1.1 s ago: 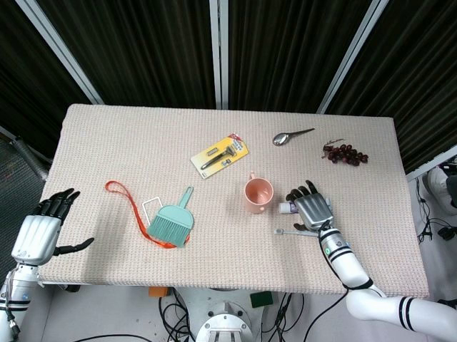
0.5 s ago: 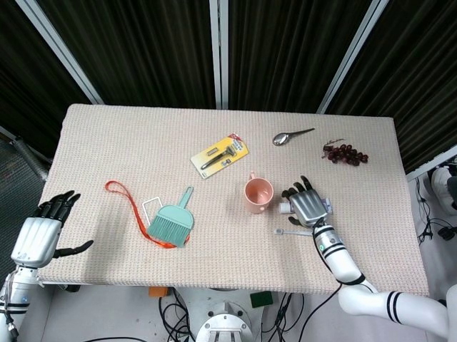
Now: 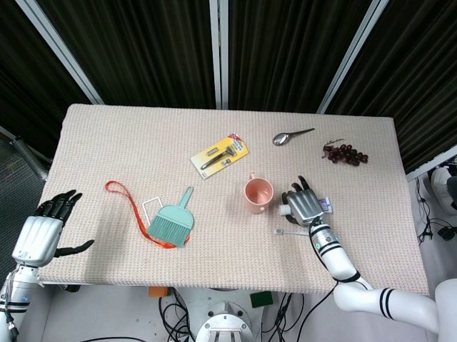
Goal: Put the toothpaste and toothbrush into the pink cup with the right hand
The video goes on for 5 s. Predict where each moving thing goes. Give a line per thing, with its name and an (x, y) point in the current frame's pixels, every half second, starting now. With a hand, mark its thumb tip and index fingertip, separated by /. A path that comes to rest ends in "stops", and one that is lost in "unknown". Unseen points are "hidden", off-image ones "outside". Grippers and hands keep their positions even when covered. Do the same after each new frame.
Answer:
purple and white toothpaste tube: (306, 207) (312, 198) (296, 182) (260, 178) (254, 182) (257, 191) (256, 193) stops
left robot hand: (94, 241)/(82, 194) (94, 242)/(83, 195) (92, 242)/(80, 195) (88, 241)/(75, 194) (87, 239)/(74, 193) (87, 240)/(74, 193) (85, 240)/(73, 194) (84, 240)/(73, 194) (82, 240)/(73, 194) (80, 241)/(72, 194) (78, 241)/(69, 194)
right robot hand: (286, 215)/(283, 202) (293, 202)/(295, 189) (283, 184)/(287, 169) (253, 178)/(257, 162) (248, 182)/(253, 166) (251, 190)/(255, 176) (250, 193)/(254, 178) (248, 195)/(252, 181) (248, 199)/(251, 182) (251, 200)/(255, 169) (268, 205)/(277, 159)

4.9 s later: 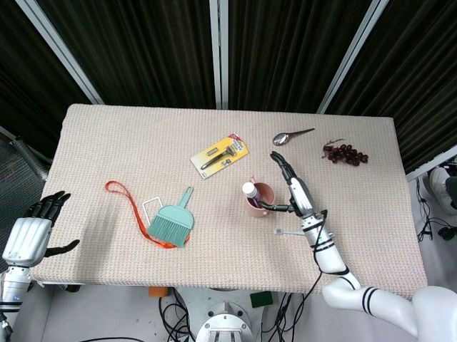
pale gray toothbrush: (305, 233) (305, 233) (305, 233) (305, 233) (305, 233) (305, 233) (305, 233) (308, 221) (303, 185) (268, 175) (262, 181)
left robot hand: (79, 241)/(70, 194) (74, 243)/(66, 197) (73, 244)/(66, 197) (71, 245)/(64, 198) (70, 245)/(62, 198) (70, 245)/(62, 198) (71, 245)/(63, 199) (73, 245)/(66, 198) (75, 244)/(69, 197) (73, 244)/(66, 197) (69, 244)/(61, 198)
right robot hand: (259, 202)/(271, 155) (303, 214)/(303, 178) (305, 242)/(305, 224) (303, 239)/(304, 226) (302, 236)/(303, 227) (301, 235)/(302, 228) (301, 235)/(303, 228) (306, 224)/(309, 218) (301, 187)/(304, 182) (266, 179)/(269, 172) (258, 184)/(262, 177)

